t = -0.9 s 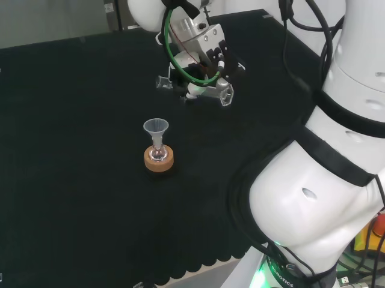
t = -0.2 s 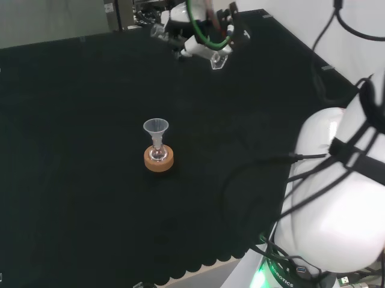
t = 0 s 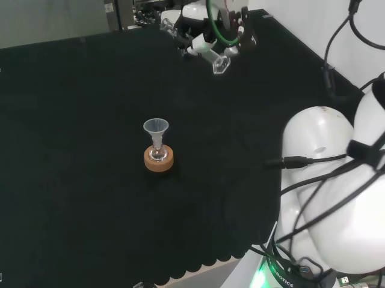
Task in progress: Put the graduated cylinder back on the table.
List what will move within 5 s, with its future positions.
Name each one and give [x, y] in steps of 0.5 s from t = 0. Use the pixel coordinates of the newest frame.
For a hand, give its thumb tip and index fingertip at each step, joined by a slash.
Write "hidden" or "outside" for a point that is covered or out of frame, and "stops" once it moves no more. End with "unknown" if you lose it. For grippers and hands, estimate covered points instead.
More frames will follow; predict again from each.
clear graduated cylinder: [194, 44] [181, 82] [177, 77] [174, 81] [171, 84] [171, 86] [173, 89] stops
five-fingered robot hand: [182, 52]/[176, 32] [169, 85]/[166, 69] [166, 79]/[164, 64] [164, 81]/[162, 68] [162, 84]/[160, 71] [162, 86]/[161, 74] [164, 88]/[164, 77] [166, 89]/[165, 79] [169, 89]/[164, 78] [171, 78]/[168, 64] [174, 66]/[172, 51]

